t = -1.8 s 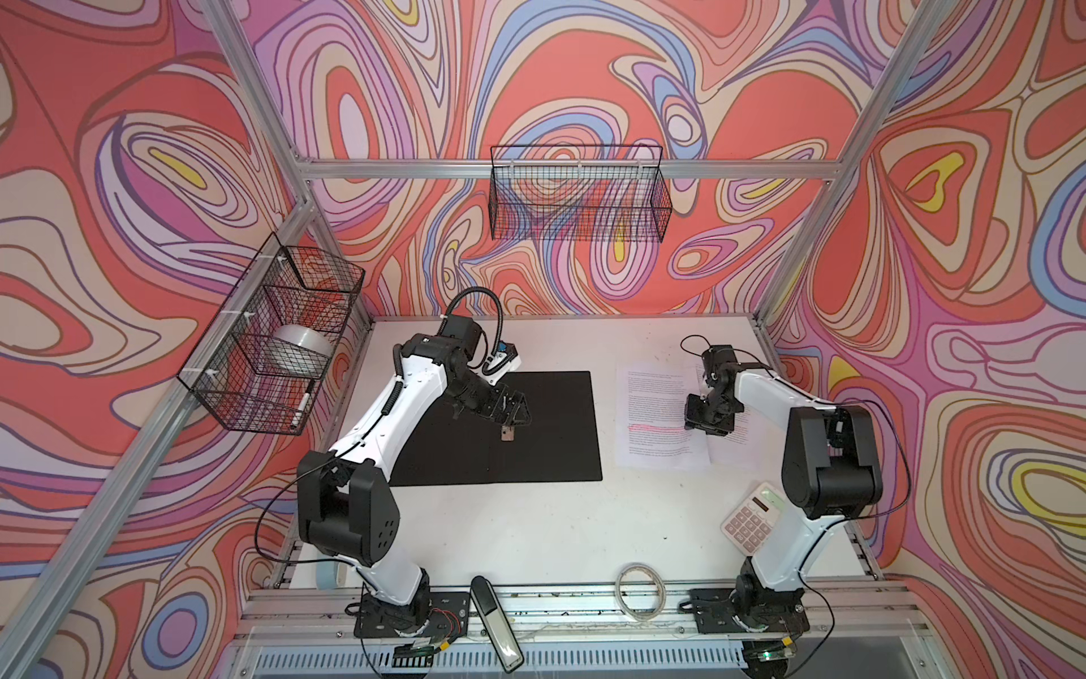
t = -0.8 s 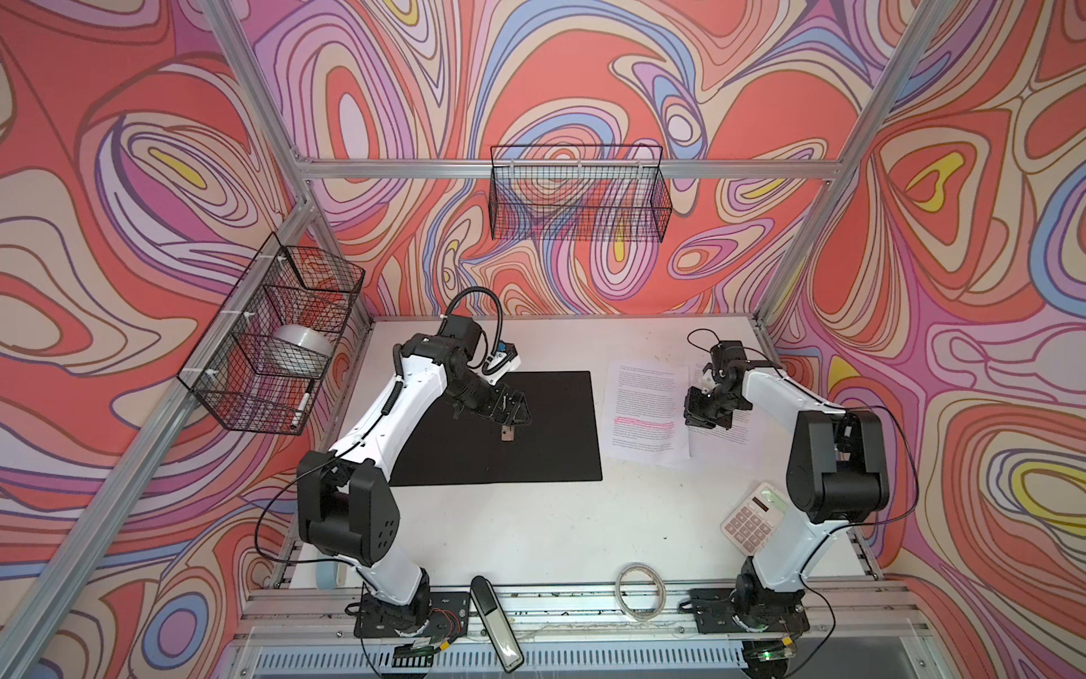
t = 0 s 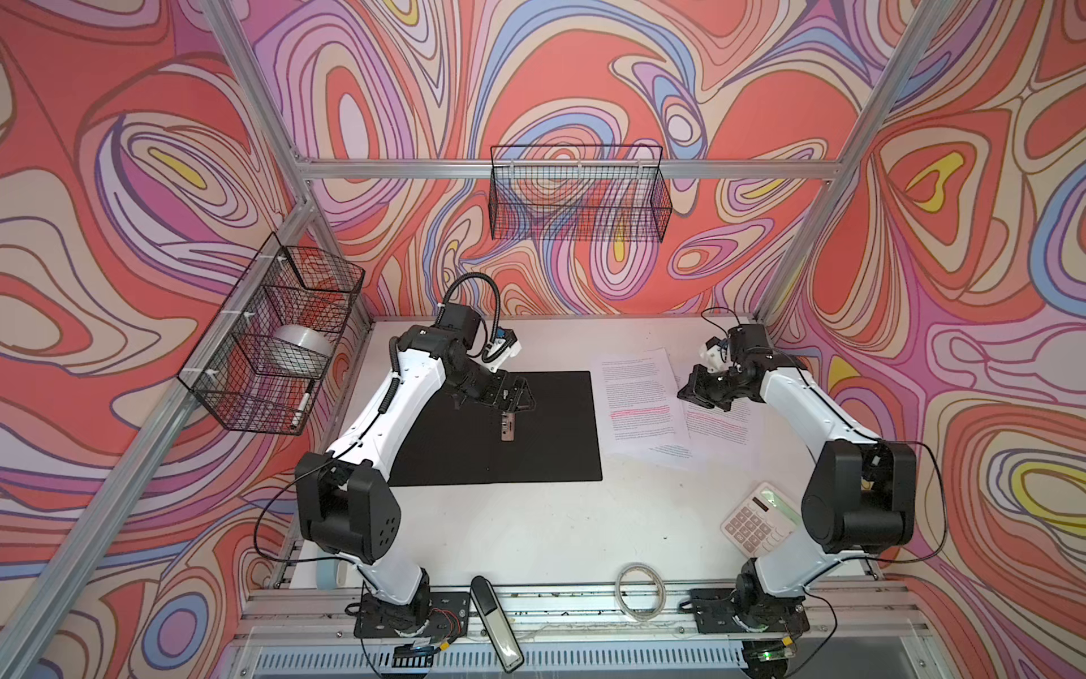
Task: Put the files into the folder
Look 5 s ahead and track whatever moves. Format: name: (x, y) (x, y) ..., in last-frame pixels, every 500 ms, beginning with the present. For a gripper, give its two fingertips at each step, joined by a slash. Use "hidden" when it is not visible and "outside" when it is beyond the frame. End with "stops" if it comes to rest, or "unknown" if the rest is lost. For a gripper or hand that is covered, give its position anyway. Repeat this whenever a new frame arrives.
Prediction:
robot's left gripper: (500, 399)/(533, 406) (516, 393)/(549, 398) (584, 405)/(617, 411) (597, 411)/(630, 415) (599, 418)/(631, 420) (606, 420)/(638, 420) (602, 418)/(634, 420) (602, 418)/(634, 420) (608, 418)/(640, 418) stops
robot's right gripper: (679, 395)/(679, 395) (676, 394)/(692, 402) (676, 404)/(695, 412) (673, 408)/(692, 416) (667, 410)/(686, 418) (662, 411)/(680, 419) (678, 398)/(698, 405) (672, 406)/(692, 413) (666, 406)/(684, 413) (660, 405)/(676, 414) (667, 408)/(669, 410)

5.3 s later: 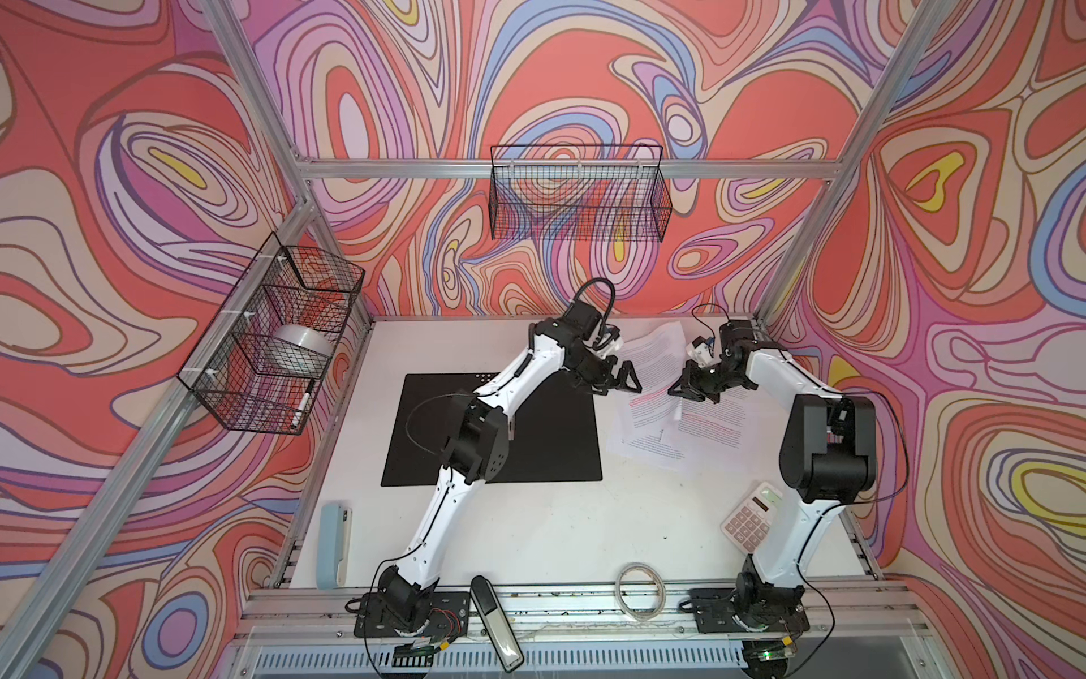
printed sheet with pink highlight: (650, 375) (631, 362) (570, 401) (563, 413) (561, 422) (557, 425) stops
robot's left gripper: (608, 393)/(639, 390) (511, 323)/(544, 314) (471, 358)/(504, 345) (469, 370)/(503, 357) (472, 373)/(505, 360) (473, 377)/(505, 364) (473, 385)/(505, 373) stops
robot's right gripper: (670, 393)/(670, 393) (647, 377)/(647, 377) (594, 405)/(596, 406) (583, 421)/(586, 422) (580, 429)/(594, 434) (581, 439)/(599, 444) (571, 434)/(593, 440) (578, 439)/(598, 441) (576, 435)/(589, 435) (576, 430)/(596, 429) (633, 427)/(663, 426)

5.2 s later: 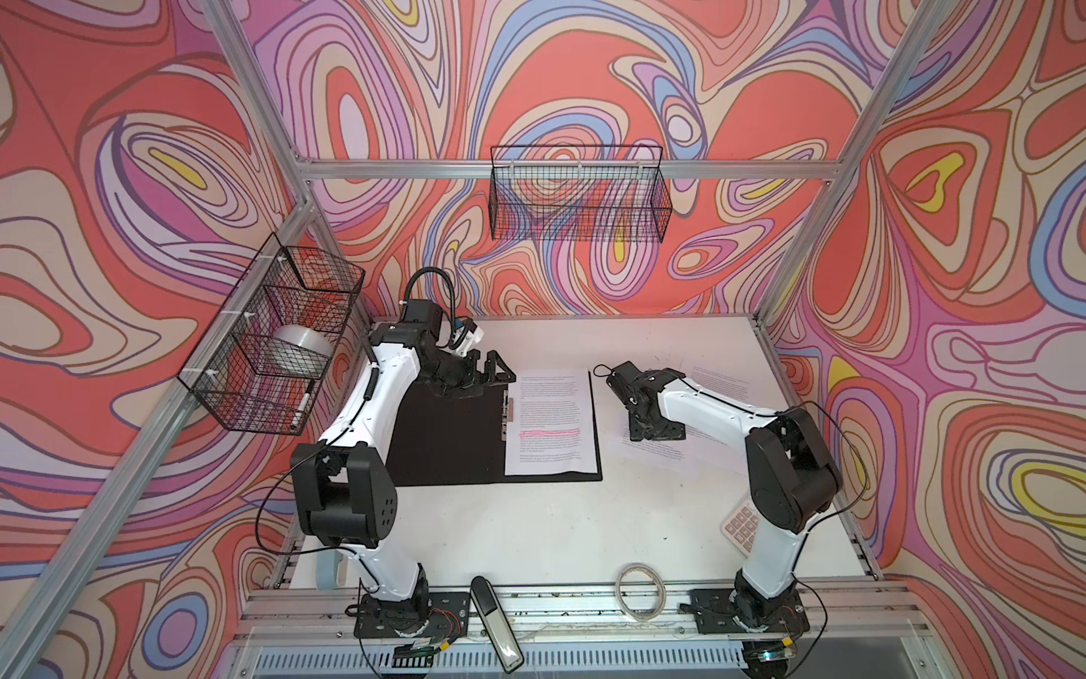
printed sheet with dense text: (667, 423) (667, 423) (667, 423) (667, 423) (667, 423) (669, 424) (650, 423) (605, 421) (578, 421) stops
printed sheet with pink highlight: (714, 414) (714, 414) (714, 414) (714, 414) (713, 414) (706, 416) (682, 421) (664, 420) stops
robot's left gripper: (483, 391)/(513, 379) (484, 391)/(515, 379) (485, 391)/(515, 379) (485, 391)/(515, 379) (485, 393)/(515, 380) (483, 385)/(514, 373) (475, 380)/(508, 368) (458, 378)/(489, 362) (455, 377)/(487, 360) (456, 376)/(487, 359) (480, 407)/(512, 396)
robot's right gripper: (645, 432)/(675, 431) (652, 438)/(681, 438) (658, 436)/(685, 436) (664, 440)/(685, 440) (676, 442)/(676, 442) (669, 426)/(669, 426) (614, 403)/(614, 403) (557, 405)/(557, 405) (535, 427)/(539, 425) (523, 445)/(541, 435) (598, 398)/(618, 402)

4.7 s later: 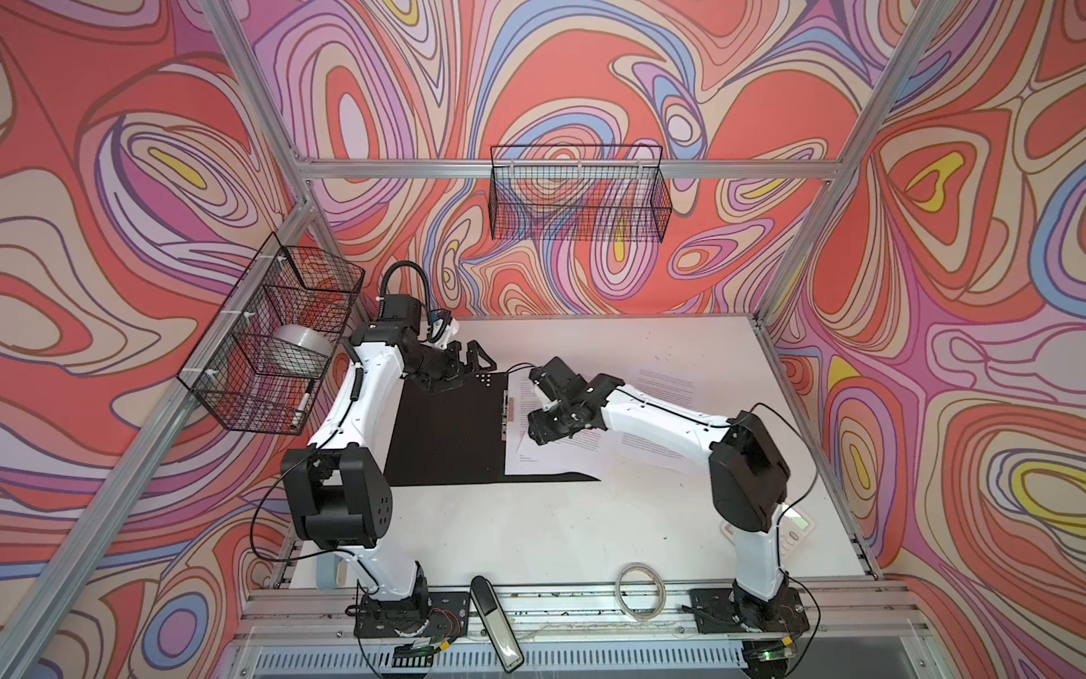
robot's left gripper: (463, 382)/(494, 367) (479, 402)/(511, 392) (481, 401)/(512, 390) (485, 409)/(515, 397) (489, 408)/(518, 395) (492, 404)/(520, 391) (494, 401)/(521, 388) (494, 401)/(522, 388) (488, 371)/(518, 363) (492, 387)/(522, 379) (480, 395)/(510, 384)
robot's right gripper: (531, 433)/(550, 426) (614, 398)/(633, 405) (615, 409)/(633, 418) (614, 407)/(631, 417) (609, 399)/(625, 409) (605, 395)/(621, 403) (600, 392)/(616, 399) (601, 389)/(618, 396) (629, 386)/(652, 394) (610, 381)/(630, 389) (603, 380)/(622, 387)

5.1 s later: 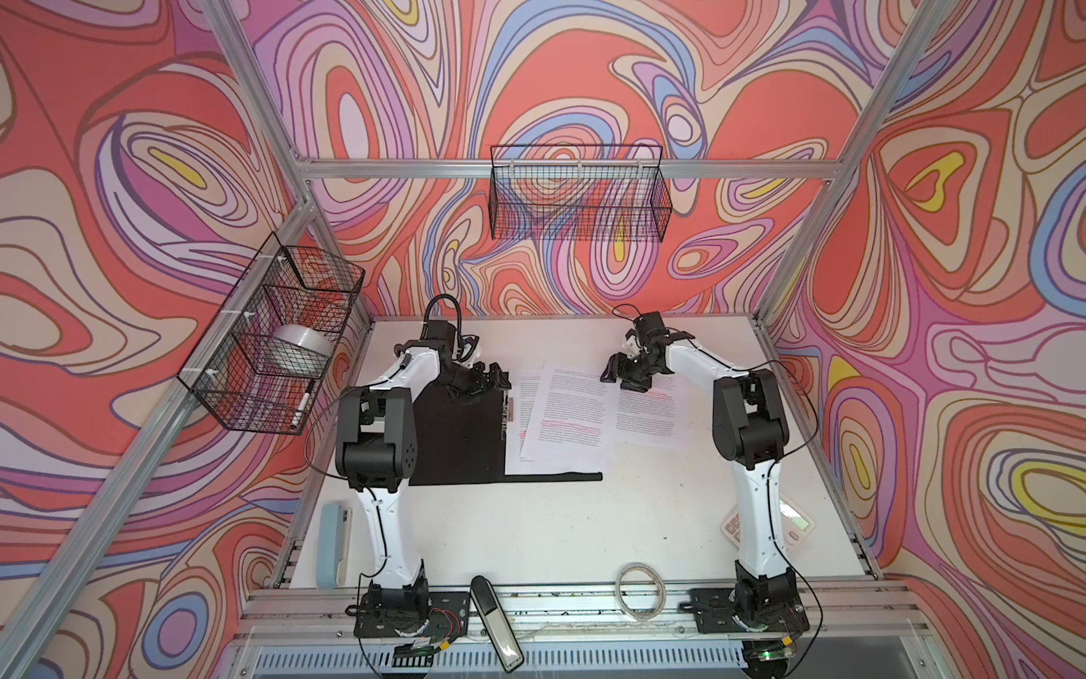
robot's right gripper: (602, 379)/(621, 386) (596, 379)/(613, 385) (584, 381)/(601, 386) (576, 383)/(594, 387) (605, 373)/(625, 380) (595, 379)/(614, 386) (590, 379)/(607, 387) (578, 379)/(596, 386) (610, 370)/(634, 375) (654, 418)/(683, 425) (659, 423)/(688, 432)

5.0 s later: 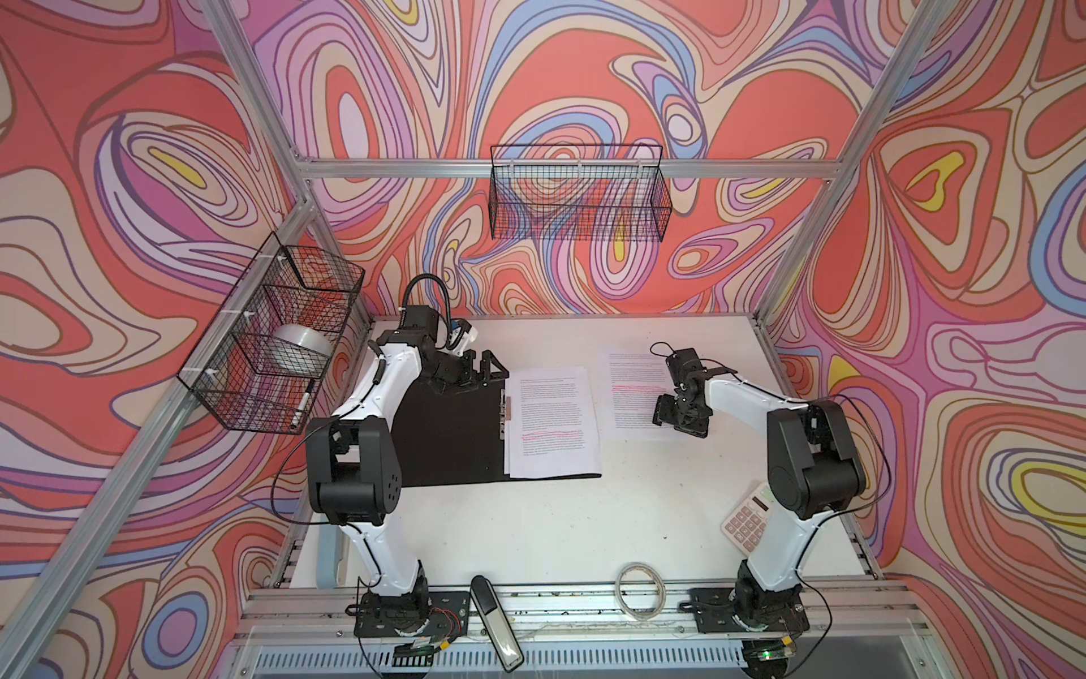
printed sheet with pink highlight: (643, 396) (643, 396) (640, 385) (633, 366) (620, 352) (569, 372) (563, 397) (553, 416) stops
robot's right gripper: (659, 423)/(688, 431) (666, 426)/(690, 430) (675, 426)/(684, 428) (661, 407)/(661, 407) (626, 367)/(626, 367) (591, 398)/(591, 398) (590, 413)/(592, 414) (584, 437)/(596, 440) (580, 428)/(585, 429) (578, 438)/(582, 438) (575, 437)/(579, 436)

